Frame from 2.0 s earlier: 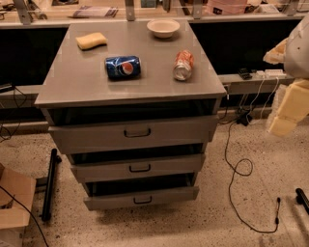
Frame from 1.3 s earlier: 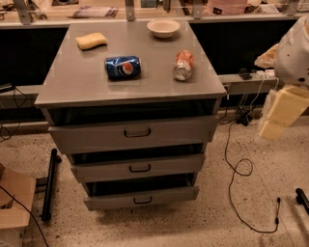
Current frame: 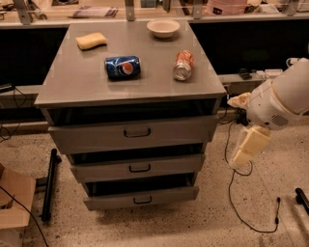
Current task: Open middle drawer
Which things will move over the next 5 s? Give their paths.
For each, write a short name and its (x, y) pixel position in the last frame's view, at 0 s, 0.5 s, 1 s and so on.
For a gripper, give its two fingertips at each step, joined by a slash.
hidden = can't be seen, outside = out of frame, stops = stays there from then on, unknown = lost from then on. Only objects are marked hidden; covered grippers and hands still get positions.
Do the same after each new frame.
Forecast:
robot gripper: (228, 102)/(232, 167) (213, 123)/(219, 184) (200, 139)/(205, 197) (195, 148)/(196, 202) (189, 148)/(188, 200) (180, 149)/(177, 197) (173, 147)/(168, 192) (169, 152)/(164, 192) (164, 152)/(159, 188) (161, 152)/(156, 179) (156, 161)/(155, 172)

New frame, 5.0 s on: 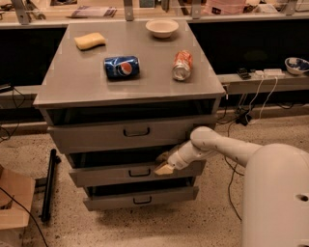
gray drawer with black handle: (138, 166) (138, 170) (138, 171) (139, 171) (139, 171) (139, 171) (139, 171) (139, 176) (139, 179) stops
robot gripper: (156, 161)/(155, 172) (155, 168)/(155, 176) (154, 169)/(154, 177) (155, 167)/(155, 181) (159, 160)/(158, 194) (164, 160)/(161, 198) (166, 165)/(163, 195) (166, 174)/(165, 189) (167, 180)/(165, 193) (169, 180)/(166, 201) (172, 175)/(167, 212)

